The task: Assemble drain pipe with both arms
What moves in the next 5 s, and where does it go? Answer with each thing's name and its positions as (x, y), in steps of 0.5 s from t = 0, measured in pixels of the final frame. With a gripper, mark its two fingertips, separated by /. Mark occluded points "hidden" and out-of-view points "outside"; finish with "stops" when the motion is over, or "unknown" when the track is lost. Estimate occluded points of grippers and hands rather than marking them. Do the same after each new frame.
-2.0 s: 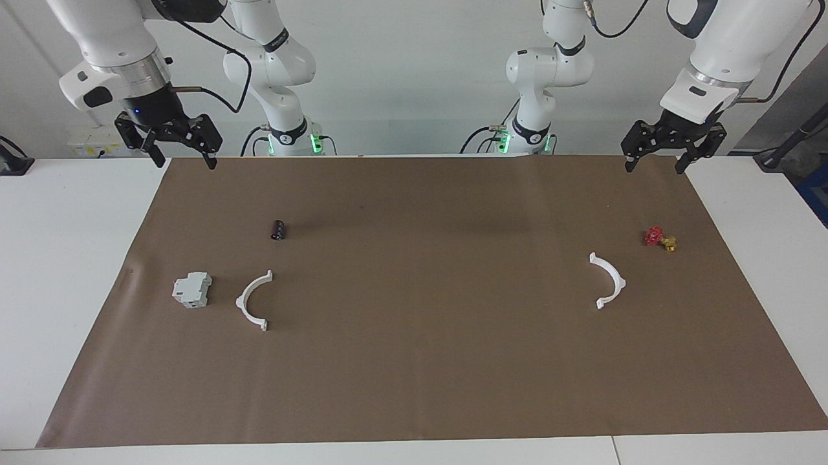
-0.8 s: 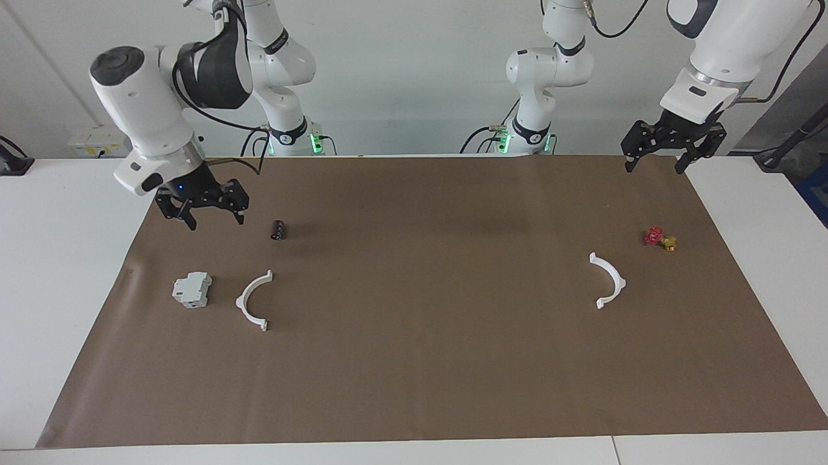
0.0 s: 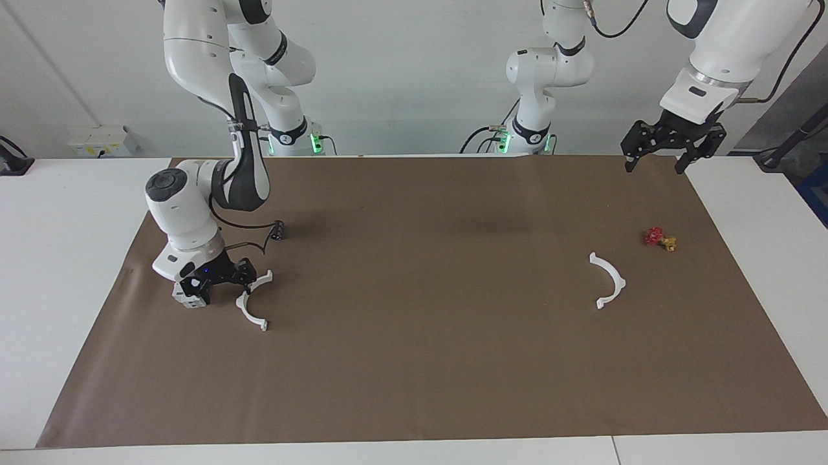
white half-ring pipe clamp: (254, 300) (254, 300) (262, 297) (298, 289) (367, 273) (400, 276) (405, 280) stops
robot's left gripper: (634, 167)/(681, 168) (634, 167)/(681, 168) (634, 167)/(681, 168) (634, 167)/(681, 168) (634, 167)/(681, 168) (631, 167)/(678, 168) (631, 167)/(678, 168) (631, 167)/(678, 168) (626, 190)/(673, 191) (619, 225)/(662, 226) (612, 252)/(653, 252)
robot's right gripper: (209, 301)/(247, 292) (223, 307)/(254, 300) (234, 307)/(242, 305) (286, 293)/(295, 292) (356, 274)/(365, 273) (386, 279)/(393, 278) (388, 282)/(396, 281) (385, 285)/(406, 284) (340, 259)/(380, 261) (230, 239)/(272, 249) (158, 195)/(200, 203)

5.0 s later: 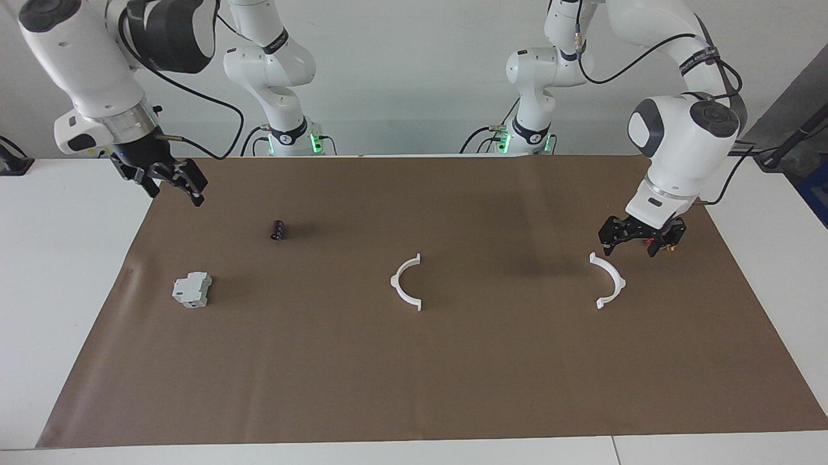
white half-ring pipe clamp: (609, 280) (609, 280) (609, 280) (609, 280) (609, 280) (609, 280) (609, 280) (608, 285) (586, 281) (561, 276) (525, 277)
robot's left gripper: (612, 253)/(653, 253) (618, 270)/(657, 270) (626, 289)/(662, 286) (614, 292)/(649, 288) (609, 292)/(643, 288) (609, 292)/(642, 288) (615, 295)/(632, 293) (619, 294)/(628, 293) (597, 287)/(606, 286) (571, 283)/(580, 282) (534, 286)/(543, 286)
robot's right gripper: (155, 192)/(197, 200) (143, 173)/(187, 180) (150, 175)/(195, 180) stops

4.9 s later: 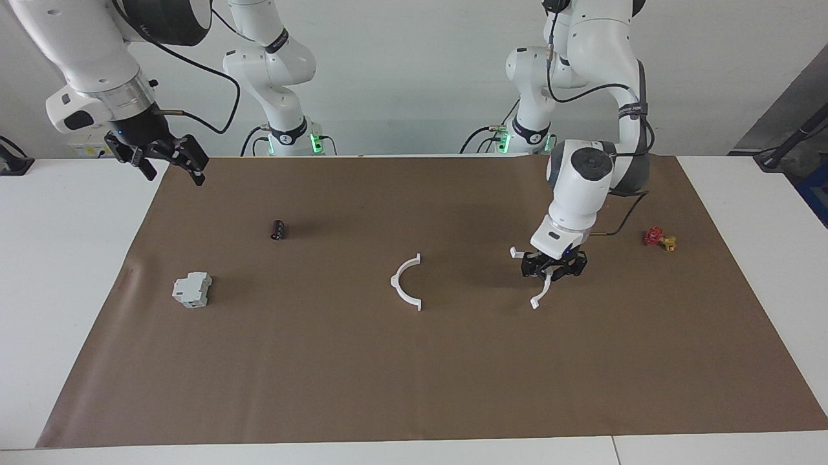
white half-ring pipe clamp: (534, 275) (496, 284) (480, 281) (471, 283) (443, 283) (439, 284) (440, 284) (442, 282) (451, 286) (456, 282) (450, 275)
robot's left gripper: (543, 284)/(552, 284) (504, 294)/(513, 294) (486, 289)/(496, 289) (484, 292)/(493, 292) (449, 291)/(458, 292) (449, 292)/(458, 292) (450, 293)/(460, 293) (452, 289)/(461, 289) (461, 293)/(470, 293) (466, 290)/(475, 289) (464, 279)/(473, 278)

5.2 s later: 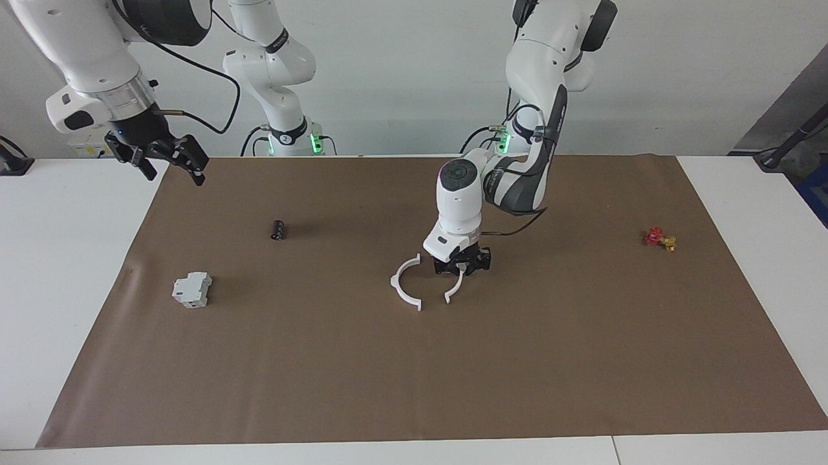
robot's left gripper: (459, 279)/(468, 278) (453, 281)/(463, 282) (447, 288)/(456, 289) (443, 290)/(452, 290) (443, 290)/(452, 291) (435, 289)/(458, 291) (429, 286)/(464, 289) (430, 282)/(466, 285) (448, 264)/(485, 264) (469, 255)/(509, 253) (533, 210)/(578, 206)

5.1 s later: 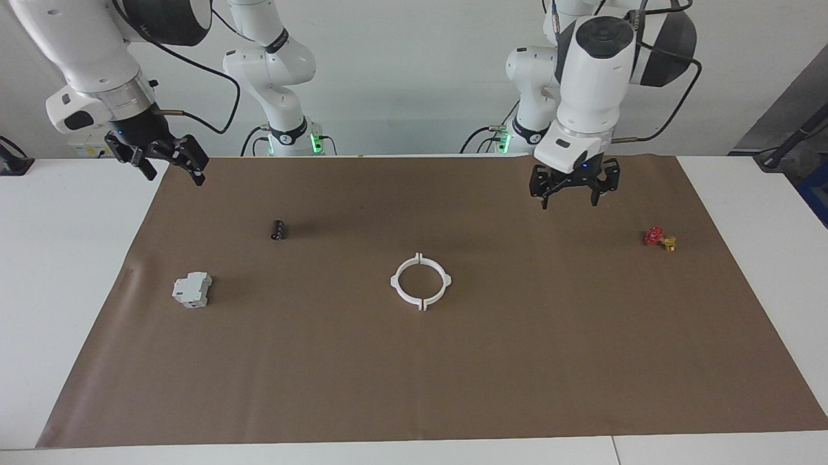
robot's left gripper: (548, 206)/(594, 202) (598, 209)/(644, 208) (610, 211)/(655, 210) (619, 213)/(663, 215) (621, 211)/(665, 215) (615, 209)/(659, 211) (619, 207)/(663, 209) (630, 206)/(674, 208) stops

